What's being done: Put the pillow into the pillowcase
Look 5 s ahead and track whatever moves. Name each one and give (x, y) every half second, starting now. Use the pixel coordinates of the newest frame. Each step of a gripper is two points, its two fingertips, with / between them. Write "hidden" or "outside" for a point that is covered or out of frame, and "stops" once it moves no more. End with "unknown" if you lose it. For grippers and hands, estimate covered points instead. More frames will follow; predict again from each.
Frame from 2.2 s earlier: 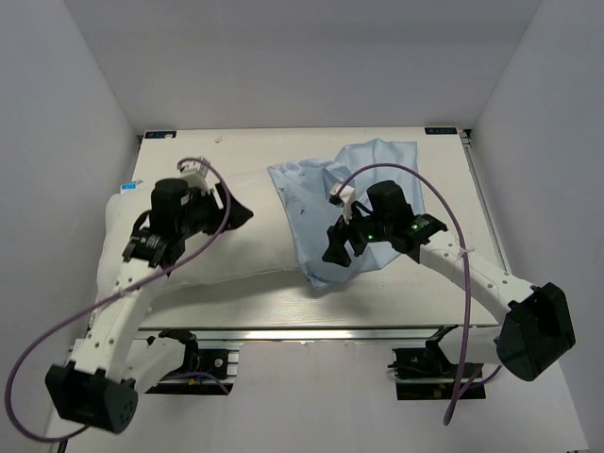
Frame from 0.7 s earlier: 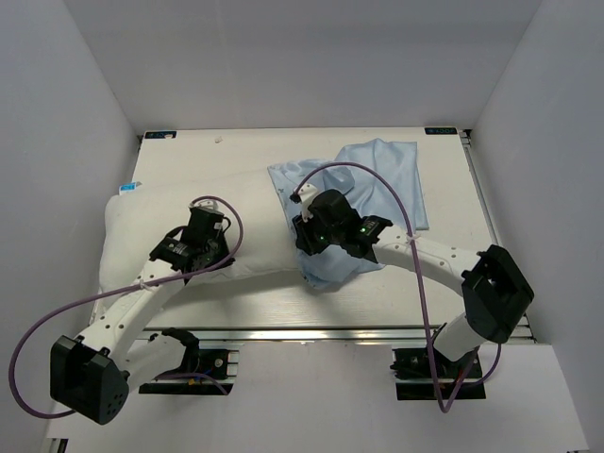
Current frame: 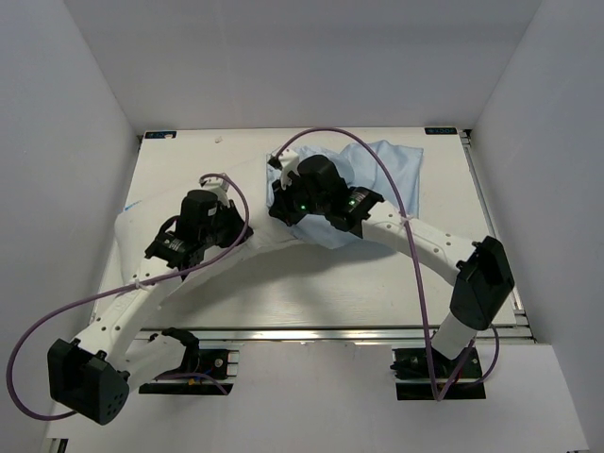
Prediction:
white pillow: (218, 224) (222, 222) (226, 220) (232, 221) (233, 221) (241, 226) (251, 220) (252, 211) (252, 202) (250, 194) (249, 197)
light blue pillowcase: (346, 192) (349, 191) (352, 190) (356, 178) (356, 178) (355, 173) (375, 192) (384, 202) (389, 210) stops
robot's left gripper: (251, 230)/(252, 230) (260, 222)/(261, 222) (266, 221)/(267, 221) (276, 215)/(276, 215) (277, 215)/(278, 215) (279, 208)/(279, 208) (281, 199)/(282, 199) (284, 206)/(284, 206) (289, 177)/(292, 175) (267, 133)/(283, 133) (261, 167)/(283, 179)
robot's right gripper: (269, 213)/(269, 213) (288, 226)/(295, 217) (316, 224)/(331, 194) (334, 231)/(349, 205) (321, 226)/(330, 199) (317, 195)/(318, 193) (331, 199)/(331, 199) (339, 225)/(339, 225) (335, 191)/(335, 191) (335, 169)/(335, 169) (333, 168)/(333, 168)

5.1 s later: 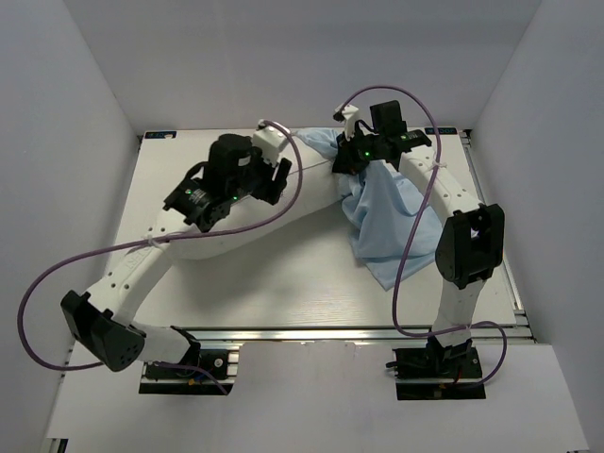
white pillow: (249, 197) (252, 199) (252, 199) (253, 204) (253, 206) stops
light blue pillowcase: (387, 210) (387, 210) (389, 210) (394, 211) (394, 208) (394, 205) (391, 194) (385, 187) (385, 184) (386, 185) (381, 176)
robot's left gripper: (264, 168)/(286, 182) (263, 181)/(280, 196) (278, 193)/(278, 193) (290, 202)/(290, 202) (285, 202)/(285, 202) (271, 181)/(271, 181) (264, 171)/(264, 171) (263, 173)/(263, 173) (262, 175)/(262, 175) stops
robot's right gripper: (333, 169)/(333, 169) (333, 170)/(333, 170) (333, 172)/(333, 172) (339, 175)/(339, 175) (343, 185)/(343, 184) (332, 154)/(348, 135) (355, 145)/(378, 118) (367, 233)/(388, 216) (357, 260)/(381, 249) (360, 258)/(370, 253) (372, 249)/(372, 249)

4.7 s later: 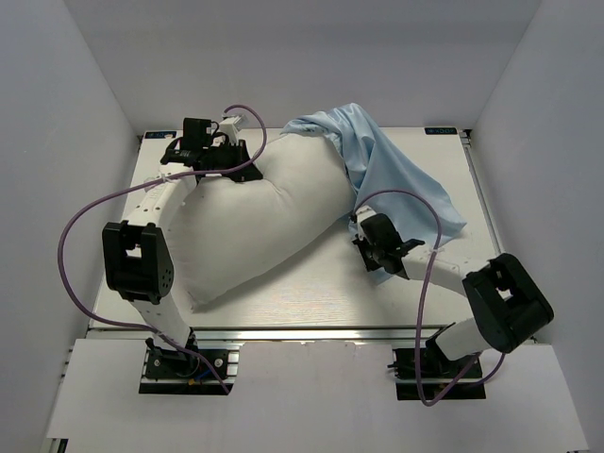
light blue pillowcase: (387, 185) (378, 171) (382, 166) stops
robot's right gripper: (367, 258)/(367, 258) (394, 208)/(394, 208) (447, 117)/(447, 117) (453, 104)/(484, 96) (339, 161)/(348, 146) (331, 171)/(342, 161) (333, 163)/(345, 154) (334, 165)/(347, 152) (338, 169)/(346, 163) (333, 166)/(334, 165) (343, 158)/(359, 146)

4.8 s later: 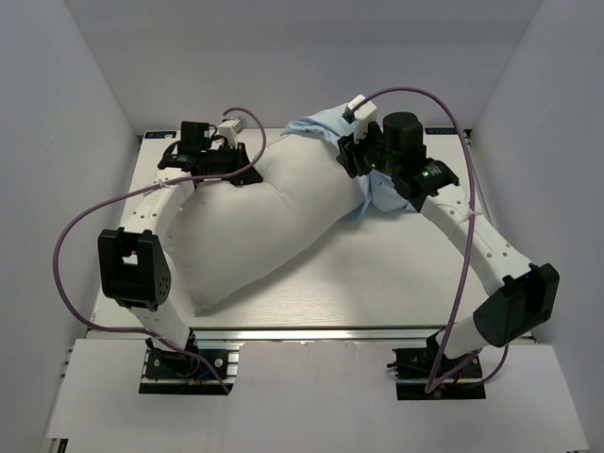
light blue pillowcase: (379, 165) (379, 165) (378, 163) (368, 158) (354, 146) (343, 143) (335, 146) (328, 148) (328, 148) (328, 148) (331, 154)
robot's left gripper: (262, 181)/(262, 181) (262, 181)/(262, 181) (262, 181)/(262, 181) (264, 177)/(264, 177) (275, 170)/(275, 170) (279, 182)/(279, 182) (233, 175)/(245, 173) (252, 160)/(272, 162) (256, 234)/(279, 238) (249, 244)/(270, 247) (259, 242)/(261, 243)
robot's right gripper: (338, 158)/(351, 147) (340, 166)/(354, 156) (342, 158)/(342, 158) (305, 151)/(305, 151) (285, 141)/(285, 141) (281, 154)/(283, 153) (310, 141)/(330, 123) (341, 218)/(353, 199) (326, 185)/(341, 170) (333, 172)/(338, 168) (325, 176)/(325, 176)

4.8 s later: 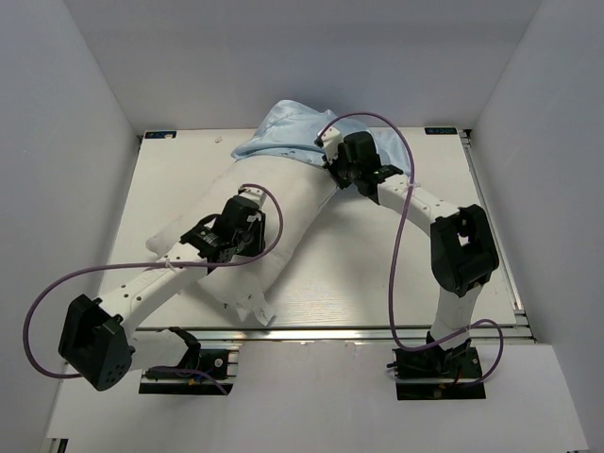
white pillow: (251, 217) (247, 221) (243, 225) (248, 238) (250, 243) (252, 245) (256, 236) (257, 225) (256, 214) (259, 201) (262, 194)
light blue pillowcase: (328, 148) (334, 161) (339, 173) (343, 186) (343, 190) (342, 189) (342, 179) (350, 176) (356, 189) (353, 188) (352, 172)
robot's left gripper: (254, 243)/(263, 244) (261, 232)/(262, 233) (256, 165)/(256, 165) (235, 203)/(257, 205) (238, 220)/(270, 223) (269, 220)/(283, 226) (279, 203)/(279, 203) (276, 174)/(276, 174) (264, 174)/(264, 174) (260, 166)/(260, 166) (258, 158)/(258, 158)
robot's right gripper: (332, 173)/(332, 173) (302, 180)/(302, 180) (297, 146)/(297, 146) (324, 177)/(324, 177) (326, 174)/(326, 174) (322, 178)/(322, 178) (299, 188)/(299, 188) (291, 162)/(291, 162) (286, 174)/(286, 174) (278, 196)/(289, 181) (323, 192)/(334, 170)

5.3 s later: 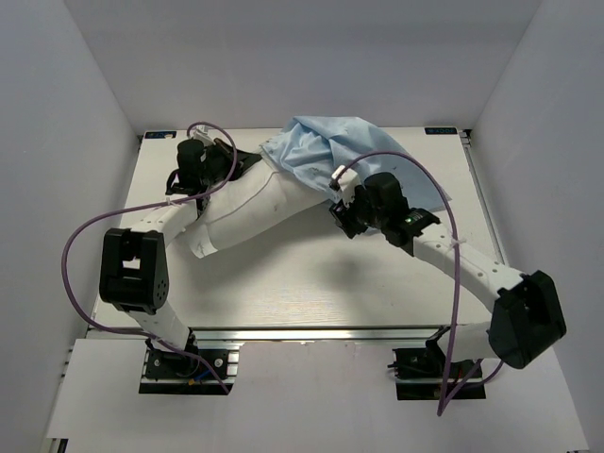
white pillow: (263, 191) (263, 191) (261, 186) (250, 178) (240, 179) (240, 173) (250, 161) (253, 158) (253, 158) (268, 168) (309, 181)
light blue pillowcase: (354, 166) (354, 167) (352, 161) (341, 148) (334, 165) (334, 181) (340, 173) (341, 171) (340, 172) (342, 190) (380, 186)
robot's left gripper: (258, 157)/(258, 157) (258, 157)/(258, 157) (255, 154)/(255, 154) (247, 146)/(247, 146) (248, 141)/(248, 141) (231, 119)/(243, 110) (196, 138)/(221, 138) (182, 175)/(209, 167) (172, 147)/(198, 137) (207, 144)/(211, 143) (263, 172)/(263, 172)
robot's right gripper: (336, 222)/(348, 208) (332, 200)/(340, 195) (318, 183)/(318, 183) (284, 155)/(284, 155) (259, 163)/(259, 163) (292, 149)/(292, 149) (307, 141)/(307, 141) (307, 141)/(307, 141) (306, 143)/(306, 143) (304, 147)/(304, 147) (318, 142)/(318, 142)

